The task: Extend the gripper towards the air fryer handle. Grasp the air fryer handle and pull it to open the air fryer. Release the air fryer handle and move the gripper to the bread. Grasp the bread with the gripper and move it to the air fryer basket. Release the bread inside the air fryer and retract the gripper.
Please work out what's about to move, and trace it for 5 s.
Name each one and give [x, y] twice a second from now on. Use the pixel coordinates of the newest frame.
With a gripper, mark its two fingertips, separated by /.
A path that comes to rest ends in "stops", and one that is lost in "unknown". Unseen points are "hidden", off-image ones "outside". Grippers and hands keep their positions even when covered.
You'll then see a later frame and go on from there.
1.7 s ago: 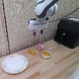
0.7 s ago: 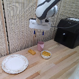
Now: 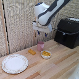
gripper: [46, 36]/[40, 34] [48, 36]/[43, 34] [52, 32]/[47, 30] [58, 31]/[52, 29] [61, 32]/[56, 31] [64, 35]/[59, 33] [66, 38]/[61, 36] [67, 38]/[62, 36] [66, 38]/[63, 37] [66, 38]/[63, 38] [65, 39]/[62, 38]

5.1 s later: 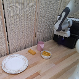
black air fryer basket: [66, 38] [65, 38] [64, 38] [63, 39] [62, 40] [62, 40] [61, 41] [61, 41] stops
gripper: [64, 39]/[62, 39] [61, 40]/[59, 39] [60, 39]/[58, 39] [60, 40]/[58, 39] [60, 40]/[57, 40] [58, 42]/[56, 41] [58, 42]/[56, 41] [58, 44]/[55, 43] [56, 43]/[53, 42] [56, 36]/[51, 34] [54, 33]/[47, 32]

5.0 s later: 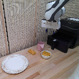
small golden bread loaf: [32, 52] [32, 52] [32, 52] [32, 52] [32, 52] [32, 52] [32, 52] [32, 52] [32, 52] [31, 49] [30, 42]
gripper: [54, 33]/[47, 32] [49, 35]/[43, 34] [41, 39]/[35, 38] [38, 44]/[31, 44] [40, 45]/[33, 47] [38, 47]/[31, 49] [35, 49]/[29, 50] [35, 51]/[29, 53] [34, 51]/[30, 53] [33, 50]/[29, 51] [31, 41]/[27, 42]

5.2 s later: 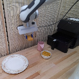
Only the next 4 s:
small golden bread loaf: [30, 38] [33, 28] [40, 25] [48, 23] [55, 20] [60, 26] [61, 33] [59, 38] hidden
gripper: [32, 37]/[27, 38] [36, 27]/[31, 28] [43, 21]/[38, 21] [50, 19]/[45, 19] [57, 20]/[52, 21] [63, 26]/[59, 26] [65, 33]/[61, 33] [63, 39]/[60, 39] [65, 40]/[60, 39]

